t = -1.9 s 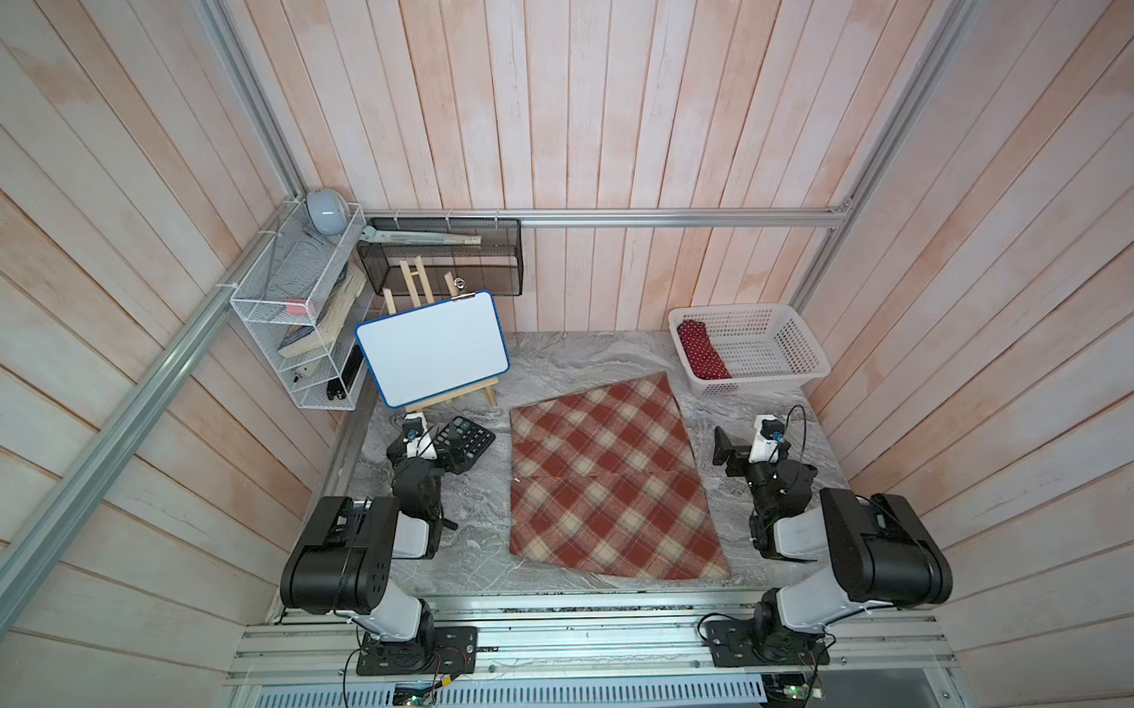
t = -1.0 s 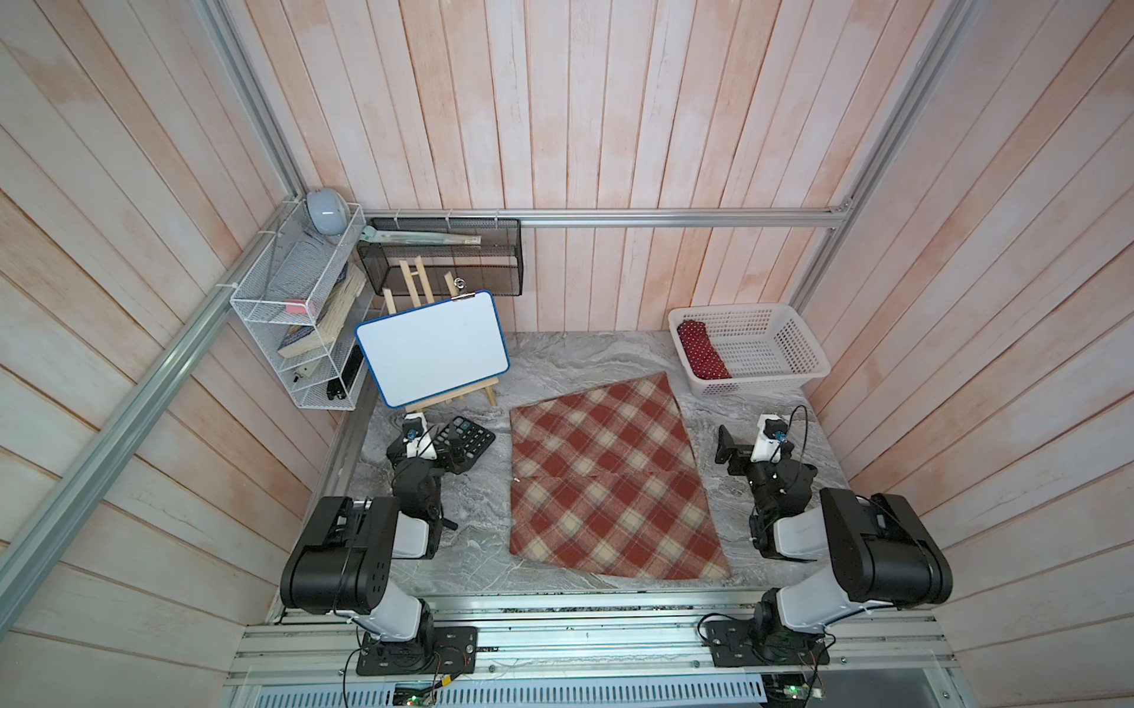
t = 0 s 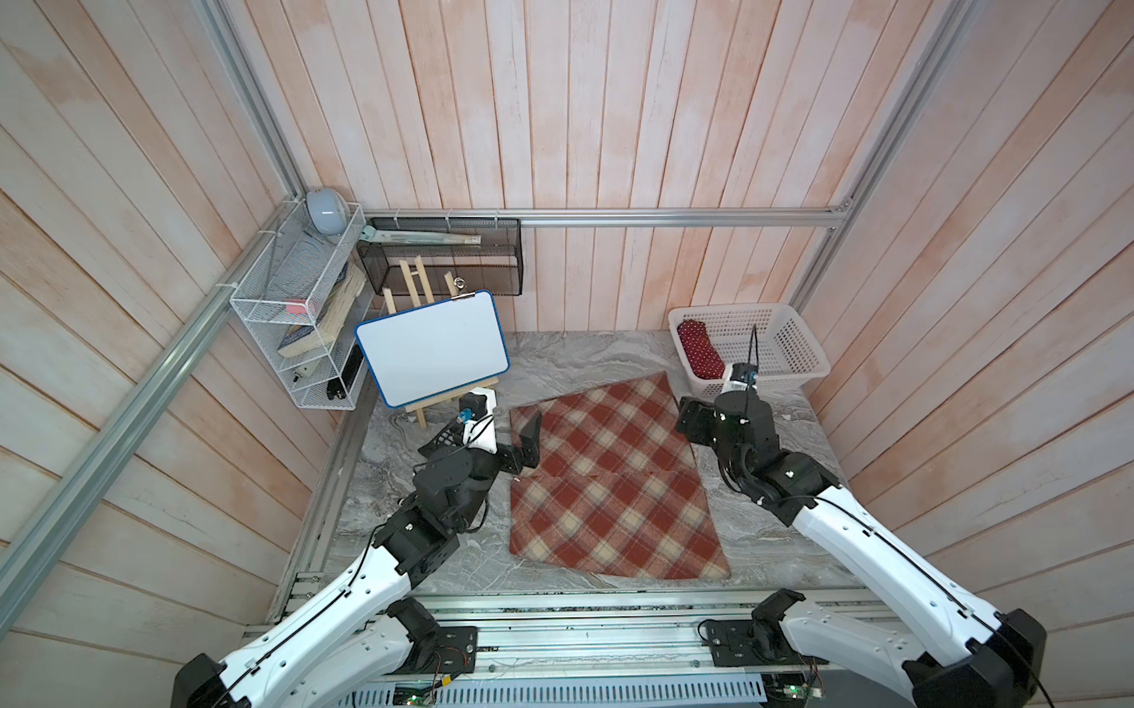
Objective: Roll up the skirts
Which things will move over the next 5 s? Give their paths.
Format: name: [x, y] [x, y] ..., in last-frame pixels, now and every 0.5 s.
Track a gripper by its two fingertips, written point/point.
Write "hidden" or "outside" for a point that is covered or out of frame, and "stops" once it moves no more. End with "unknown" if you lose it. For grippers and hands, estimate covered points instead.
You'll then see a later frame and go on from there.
red plaid skirt: [608, 481] [608, 481] [608, 481] [608, 481] [608, 481] [608, 481] [608, 481] [608, 481] [608, 481] [606, 464] [604, 446]
robot's left gripper: [490, 404]/[539, 414] [507, 420]/[556, 435] [503, 377]/[553, 381] [481, 307]/[531, 300] [465, 308]/[510, 296] [472, 333]/[515, 320] [473, 329]/[517, 318] [474, 329]/[518, 318] [473, 329]/[518, 319] [473, 337]/[517, 326] [473, 341]/[517, 331]
robot's right gripper: [682, 400]/[720, 410] [677, 504]/[709, 523] [649, 476]/[682, 495] [671, 494]/[704, 515] [682, 555]/[714, 578] [695, 572]/[723, 595] [704, 559]/[729, 580] [703, 570]/[726, 588] [710, 564]/[712, 565] [705, 462]/[707, 463] [681, 398]/[682, 398]

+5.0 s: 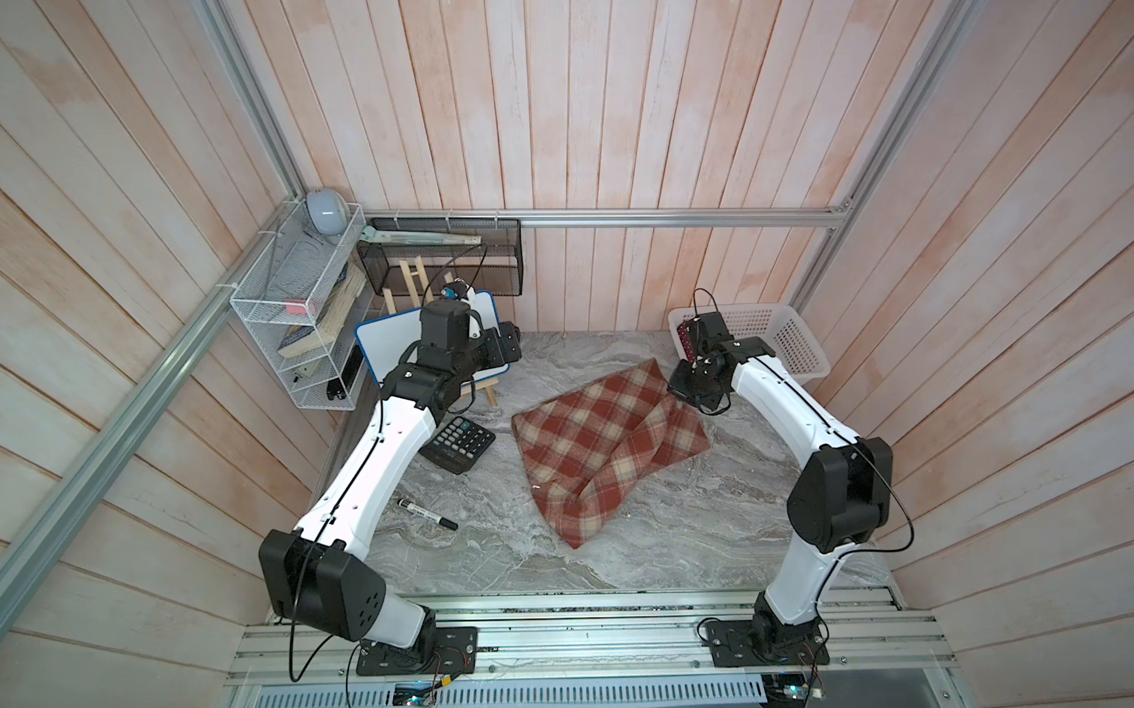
red plaid skirt: [604, 444] [604, 444] [604, 444] [604, 444] [604, 444] [604, 444] [604, 444] [606, 447] [609, 467] [606, 464] [600, 457]
robot's left gripper: [474, 342]/[518, 332] [533, 438]/[573, 430] [548, 525]/[594, 539] [555, 526]/[591, 547] [572, 530]/[596, 548] [574, 537]/[595, 552] [579, 544]/[582, 546] [568, 540]/[569, 541] [542, 552]/[543, 553] [525, 500]/[526, 500] [524, 489]/[526, 489]
robot's right gripper: [679, 396]/[681, 397] [678, 398]/[680, 399] [684, 400]/[685, 401] [682, 407]/[684, 408] [684, 406]/[686, 407] [684, 407]/[686, 407] [687, 406]/[688, 407] [702, 443]/[703, 444] [728, 480]/[730, 481] [697, 419]/[699, 420] [671, 394]/[672, 395]

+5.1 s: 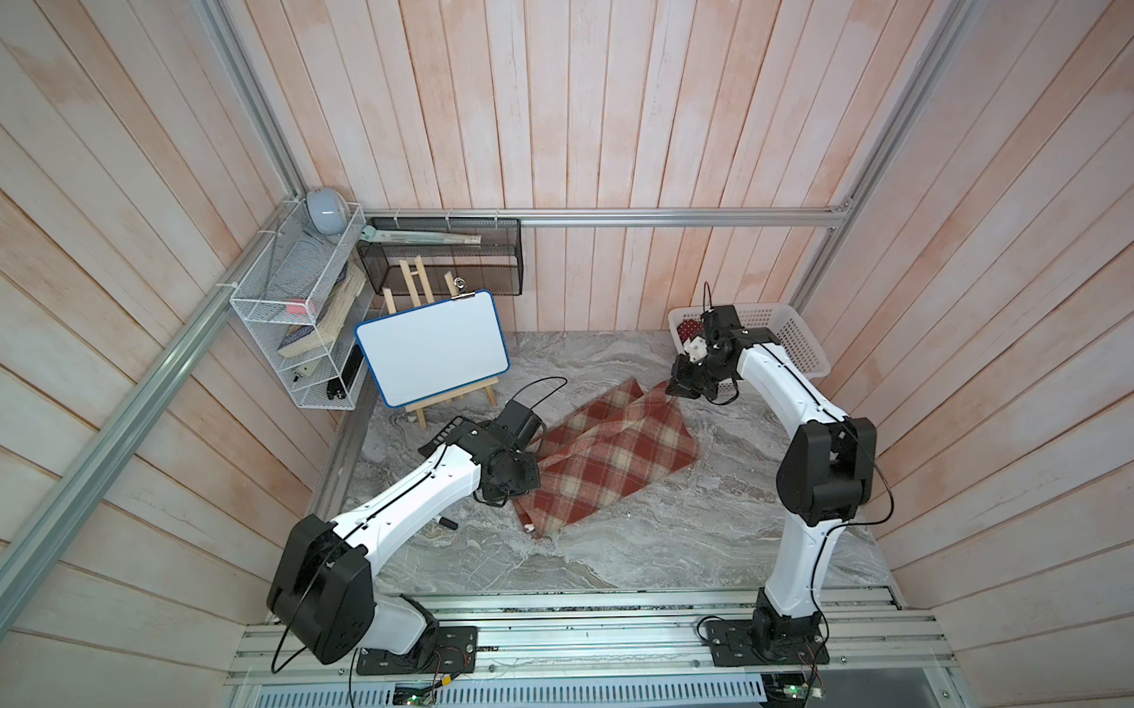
robot's left gripper: [523, 488]/[524, 488] [503, 491]/[526, 485] [491, 448]/[536, 433] [503, 526]/[538, 497] [494, 484]/[527, 456] [492, 490]/[522, 465] [496, 499]/[523, 478] [504, 485]/[525, 469] [516, 481]/[519, 479] stops
robot's right gripper: [667, 391]/[669, 392] [645, 385]/[662, 392] [630, 359]/[662, 371] [668, 408]/[701, 427] [620, 445]/[655, 448] [569, 487]/[598, 467] [564, 480]/[595, 461] [566, 475]/[596, 457] [543, 501]/[572, 478] [518, 526]/[543, 501] [516, 530]/[542, 503]

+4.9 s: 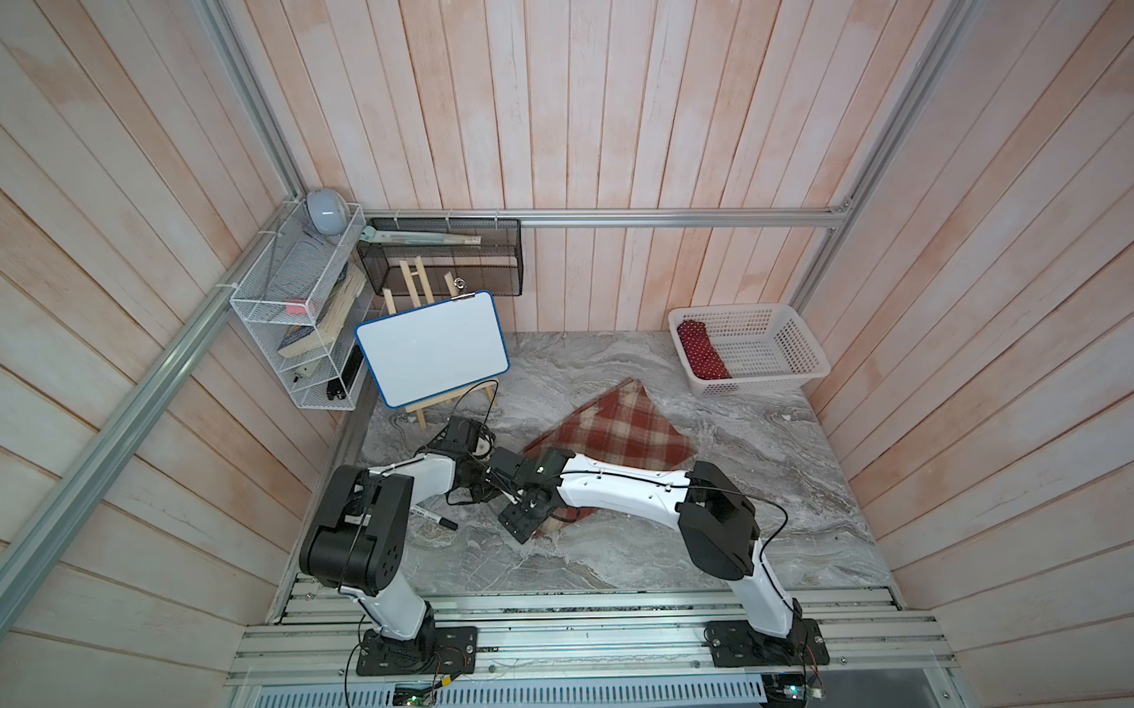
robot's left gripper: [517, 484]/[519, 482] [518, 485]/[521, 483] [521, 474]/[524, 472] [520, 485]/[523, 482] [520, 485]/[523, 483] [522, 479]/[525, 477] [532, 460]/[534, 458] [532, 460]/[543, 453] [515, 436]/[529, 426] [509, 454]/[520, 445] [519, 470]/[536, 455]
robot's right gripper: [514, 530]/[539, 504] [532, 506]/[561, 484] [527, 529]/[555, 505] [524, 543]/[549, 518] [534, 534]/[545, 522] [547, 514]/[552, 510] [549, 504]/[553, 502] [560, 498]/[564, 498] [570, 501]/[573, 502] [577, 500]/[581, 502] [579, 497]/[581, 500]

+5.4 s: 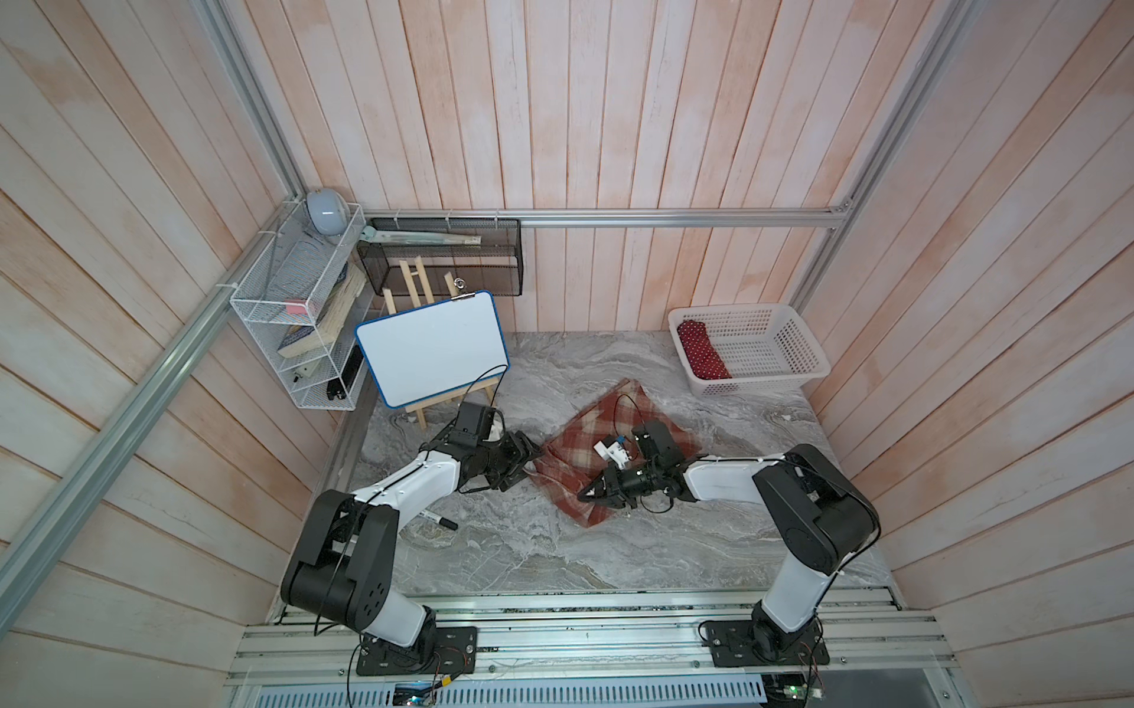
robot's left gripper: [526, 473]/[544, 452] [536, 463]/[552, 442] [547, 458]/[562, 438] [558, 452]/[573, 433] [560, 452]/[575, 432] [561, 452]/[576, 433] [560, 453]/[575, 434] [559, 454]/[575, 435] [557, 453]/[572, 433] [550, 448]/[567, 426] [536, 427]/[560, 400]
robot's right gripper: [579, 497]/[582, 500] [579, 497]/[582, 499] [581, 500]/[584, 503] [578, 478]/[602, 491] [582, 481]/[621, 468] [574, 504]/[606, 478] [566, 523]/[593, 492] [569, 526]/[591, 498] [578, 515]/[589, 503] [581, 509]/[585, 505] [582, 502]/[586, 500]

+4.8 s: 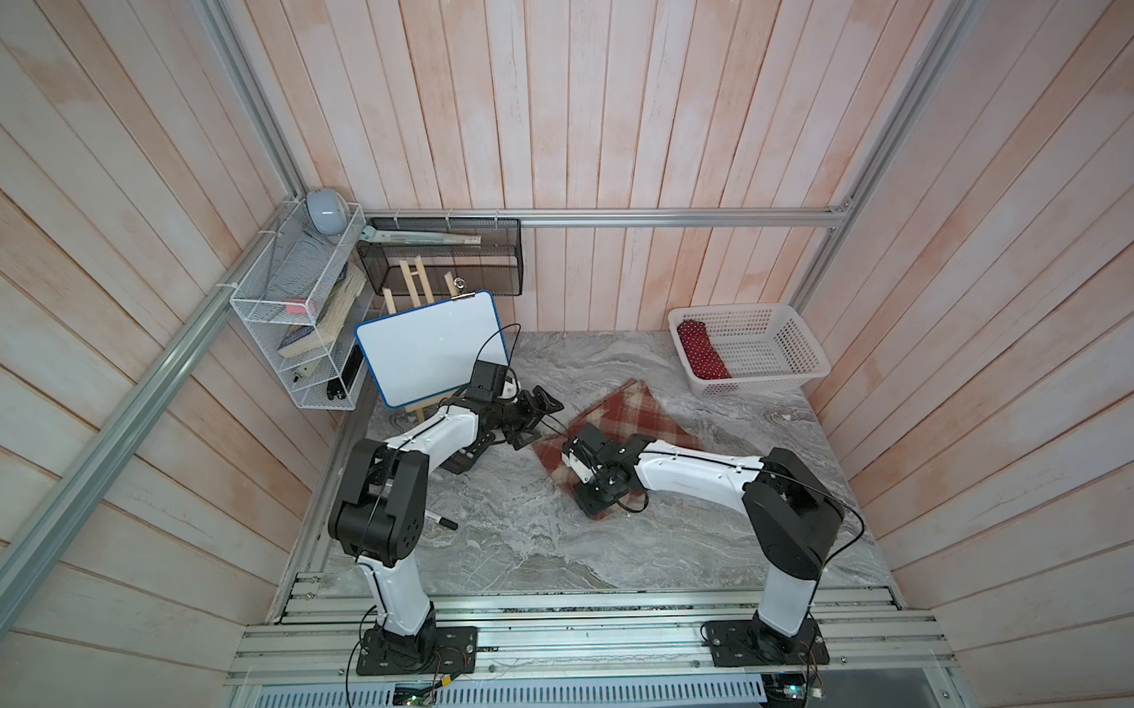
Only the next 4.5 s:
robot's left gripper: [541, 434]/[562, 407] [534, 433]/[559, 407] [536, 454]/[559, 430] [546, 454]/[564, 436] [555, 447]/[558, 444] [558, 445]/[560, 443] [550, 452]/[571, 438] [541, 442]/[573, 420] [552, 444]/[569, 432] [564, 443]/[565, 442]
robot's right gripper: [582, 506]/[587, 504] [582, 498]/[586, 498] [581, 497]/[585, 497] [580, 501]/[583, 501] [581, 502]/[584, 503] [581, 507]/[583, 508] [588, 509]/[590, 511] [597, 506]/[598, 509] stops

